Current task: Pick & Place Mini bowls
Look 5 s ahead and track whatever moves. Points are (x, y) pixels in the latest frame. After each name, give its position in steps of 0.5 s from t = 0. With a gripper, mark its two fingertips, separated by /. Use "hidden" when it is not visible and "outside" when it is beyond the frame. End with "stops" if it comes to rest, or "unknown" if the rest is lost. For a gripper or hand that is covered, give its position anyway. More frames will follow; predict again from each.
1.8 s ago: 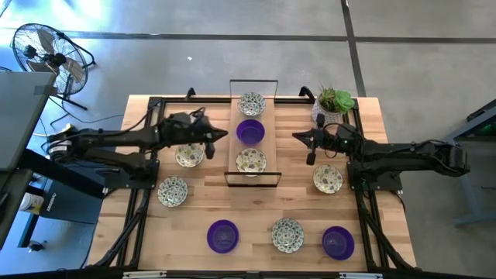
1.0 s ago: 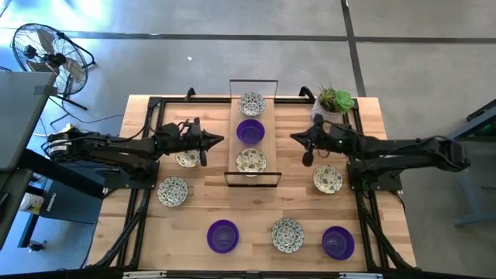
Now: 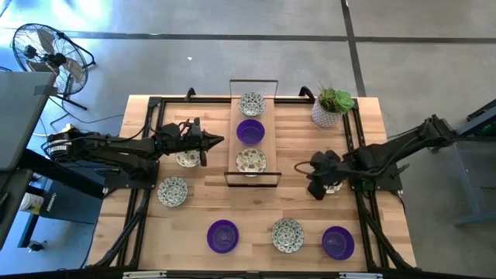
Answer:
purple bowl: (338, 243) (338, 243) (338, 243) (338, 243) (336, 240) (329, 213) (319, 170) (307, 133) (293, 120) (277, 111) (257, 119)
robot's left gripper: (224, 138)/(224, 138) (225, 138)/(225, 138) (225, 140)/(225, 140) (225, 140)/(225, 140) (225, 141)/(225, 141) (225, 141)/(225, 141) (225, 141)/(225, 141) (225, 141)/(225, 141) (223, 138)/(223, 138) (219, 131)/(219, 131) (210, 129)/(210, 129)
robot's right gripper: (307, 178)/(307, 178) (317, 209)/(317, 209) (320, 243)/(326, 241) (319, 250)/(326, 247) (321, 247)/(321, 247) (320, 223)/(320, 223) (317, 177)/(318, 177) (299, 142)/(300, 141) (288, 132)/(288, 132) (275, 124)/(275, 124) (261, 130)/(261, 130)

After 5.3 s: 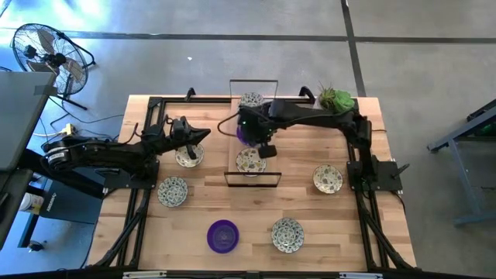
robot's left gripper: (211, 130)/(211, 130) (211, 130)/(211, 130) (211, 130)/(211, 130) (211, 130)/(211, 130) (211, 131)/(211, 131) (211, 132)/(211, 132) (211, 133)/(211, 133) (216, 134)/(216, 134) (222, 143)/(222, 143) (210, 148)/(210, 148) (199, 157)/(202, 163)
robot's right gripper: (257, 138)/(257, 138) (258, 139)/(258, 139) (257, 142)/(256, 141) (256, 142)/(256, 142) (256, 143)/(255, 139) (262, 144)/(261, 141) (267, 133)/(267, 133) (285, 134)/(285, 134) (295, 135)/(295, 135) stops

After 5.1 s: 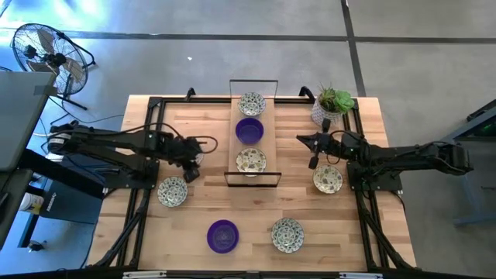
cream floral bowl: (190, 154) (190, 151) (190, 149) (190, 146) (215, 131) (244, 141) (253, 146) (254, 150) (255, 153) stops
robot's left gripper: (196, 158)/(199, 166) (192, 159)/(196, 167) (192, 162)/(195, 167) (195, 158)/(195, 158) (214, 147)/(214, 148) (235, 154)/(235, 154) (242, 158)/(242, 158) (244, 164)/(244, 164) stops

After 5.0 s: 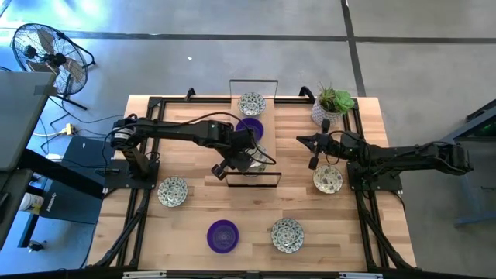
robot's left gripper: (242, 165)/(242, 165) (242, 166)/(242, 166) (242, 166)/(242, 167) (242, 166)/(241, 167) (242, 167)/(241, 168) (240, 167)/(240, 168) (244, 164)/(239, 170) (248, 160)/(247, 162) (253, 140)/(253, 140) (254, 131)/(254, 131) (239, 129)/(239, 129)

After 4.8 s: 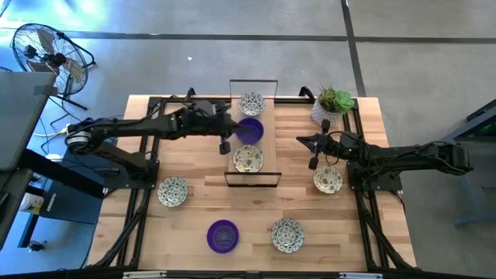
blue and white patterned bowl: (288, 235) (288, 235) (288, 235) (288, 235) (288, 235) (288, 235) (288, 235) (288, 235) (289, 233) (295, 221) (305, 185)
robot's left gripper: (245, 127)/(245, 127) (233, 132)/(233, 132) (232, 139)/(232, 139) (224, 136)/(224, 136) stops
robot's right gripper: (296, 138)/(296, 138) (297, 138)/(297, 138) (297, 138)/(297, 138) (296, 145)/(296, 145) (302, 171)/(302, 169) (298, 205)/(298, 196) (292, 218)/(292, 209) (289, 224)/(289, 218) (289, 222)/(289, 221) (294, 217)/(294, 217) (306, 174)/(306, 174)

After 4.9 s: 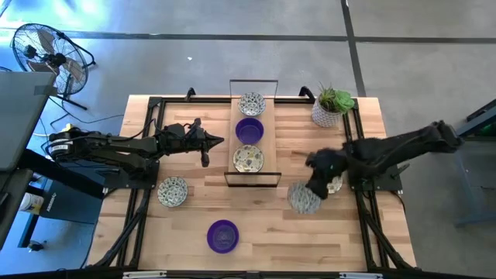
blue and white patterned bowl: (305, 198) (305, 150) (303, 144) (301, 142) stops
robot's right gripper: (305, 189)/(305, 188) (309, 140)/(309, 139) (305, 135)/(306, 135) (306, 135)/(308, 135) (305, 126)/(310, 122) (298, 130)/(301, 126) (290, 138)/(291, 136) (299, 141)/(301, 137) (300, 154)/(304, 145) (303, 155)/(305, 147) (301, 149)/(301, 147)

